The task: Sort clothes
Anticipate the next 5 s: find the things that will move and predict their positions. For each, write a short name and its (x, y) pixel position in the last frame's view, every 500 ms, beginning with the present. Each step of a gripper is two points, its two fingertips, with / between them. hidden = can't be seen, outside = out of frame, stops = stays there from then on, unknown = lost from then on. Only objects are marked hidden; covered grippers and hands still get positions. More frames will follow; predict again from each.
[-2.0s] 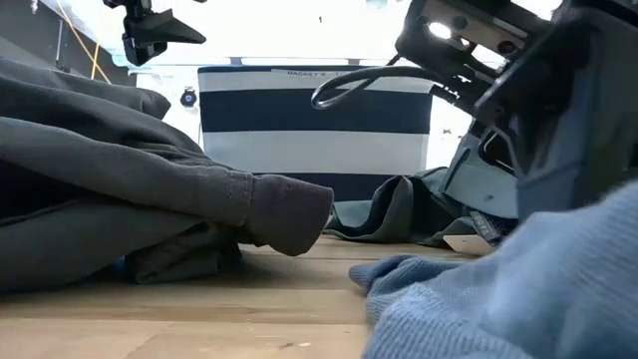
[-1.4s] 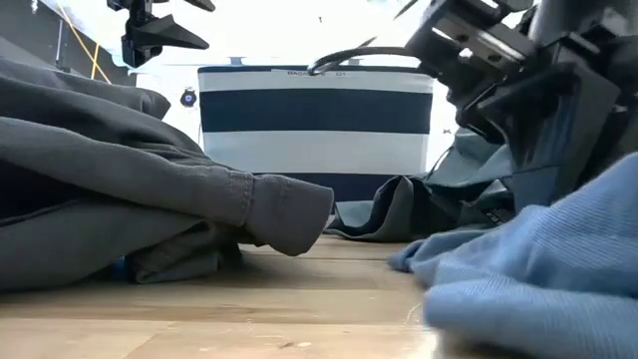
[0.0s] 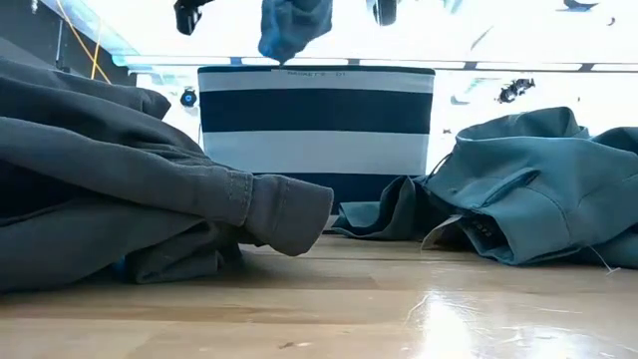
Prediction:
light blue ribbed sock: (295, 18) (307, 10) (313, 5) (307, 5) (288, 4) (270, 8) (263, 56) (276, 85) (267, 82) hidden hidden
left gripper: outside outside outside outside outside outside (268, 40)/(272, 36) (279, 69)/(283, 65) (262, 64)/(275, 47) (259, 69)/(267, 61) (236, 64)/(244, 54)

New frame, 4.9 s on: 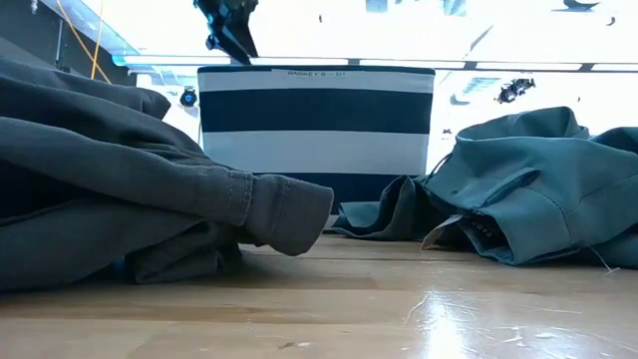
blue sock: hidden hidden hidden hidden hidden hidden hidden hidden hidden (250, 66) (252, 12)
left gripper: (251, 66)/(258, 57) (178, 55)/(190, 42) (117, 60)/(135, 45) (110, 132)/(138, 120) (100, 199)/(135, 189) (110, 237)/(125, 233) (115, 231)/(121, 229) (146, 108)/(152, 106) outside outside outside

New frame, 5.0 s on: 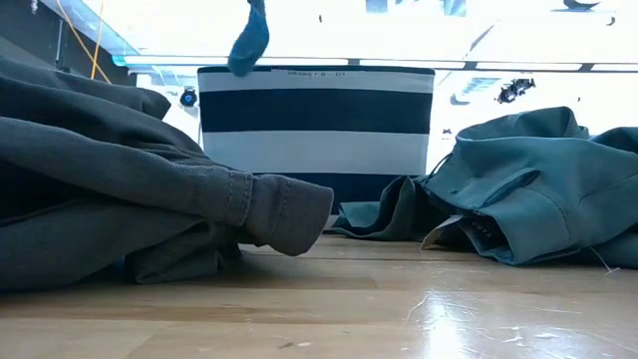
blue sock: (252, 12) (303, 30) (343, 50) (375, 84) hidden hidden hidden hidden hidden hidden hidden
left gripper: outside outside outside (380, 41)/(381, 37) (365, 93)/(368, 89) (359, 102)/(375, 80) (319, 76)/(333, 59) (280, 51)/(291, 39) (256, 36)/(266, 27) outside (130, 112)/(146, 102)

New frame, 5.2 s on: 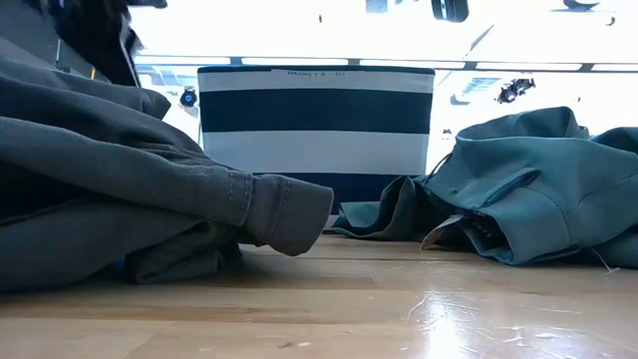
turquoise garment: hidden hidden hidden hidden (240, 109) (228, 54) (264, 30) (219, 24) (231, 8) stops
left gripper: (130, 112)/(146, 102) (148, 167)/(174, 155) (163, 220)/(190, 210) (196, 176)/(206, 173) (229, 73)/(237, 70) outside outside outside outside outside outside

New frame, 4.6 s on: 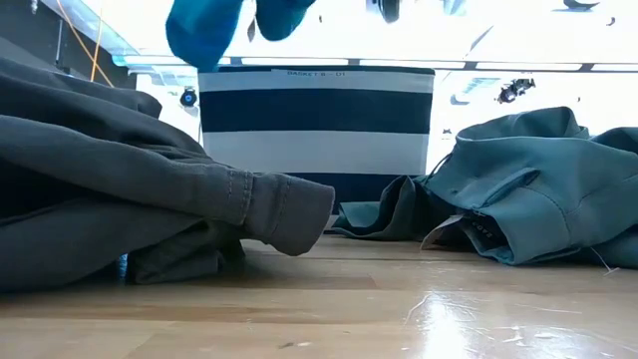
turquoise garment: (229, 6) (228, 6) (223, 6) (232, 5) (251, 4) (266, 8) (292, 9) (289, 22) (297, 27) (306, 32) (296, 30)

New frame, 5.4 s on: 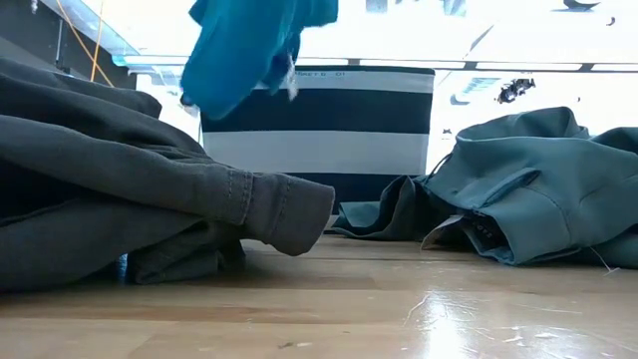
turquoise garment: (251, 32) (164, 62) (159, 150) (159, 184) (163, 189) (164, 191) hidden hidden hidden hidden hidden
left gripper: outside outside (165, 99)/(171, 95) (150, 179)/(157, 176) (134, 186)/(161, 177) (119, 201)/(159, 189) (118, 227)/(150, 219) (129, 241)/(144, 237) (128, 239)/(136, 237) outside outside

